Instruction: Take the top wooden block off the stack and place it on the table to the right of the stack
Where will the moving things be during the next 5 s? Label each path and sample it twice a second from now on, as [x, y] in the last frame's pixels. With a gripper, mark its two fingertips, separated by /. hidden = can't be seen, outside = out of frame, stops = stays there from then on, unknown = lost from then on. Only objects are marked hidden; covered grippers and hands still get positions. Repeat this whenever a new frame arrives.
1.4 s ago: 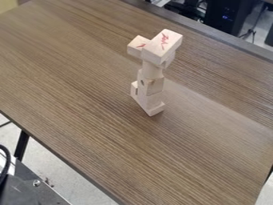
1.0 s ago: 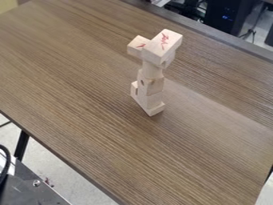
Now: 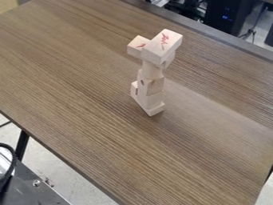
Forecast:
wooden block with red writing: [162, 46] [162, 46] [162, 46] [162, 46] [162, 46] [162, 46] [162, 46] [164, 38] [188, 42] [210, 81] [207, 112]
black robot gripper: outside [135, 9]/[175, 22] [137, 20]/[177, 33] [139, 28]/[178, 42] [141, 37]/[180, 50] [145, 44]/[175, 55] [147, 47]/[172, 56] [148, 40]/[173, 49] [170, 42]/[197, 54] [193, 78]/[221, 93] [192, 98]/[223, 116]

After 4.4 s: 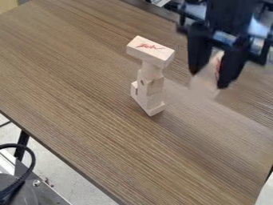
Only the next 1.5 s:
wooden block with red writing: [211, 75] [208, 106] [204, 137] [201, 162]
black robot gripper: [193, 74]/[221, 88] [192, 94]/[222, 112] [190, 114]/[224, 135] [189, 130]/[225, 154]

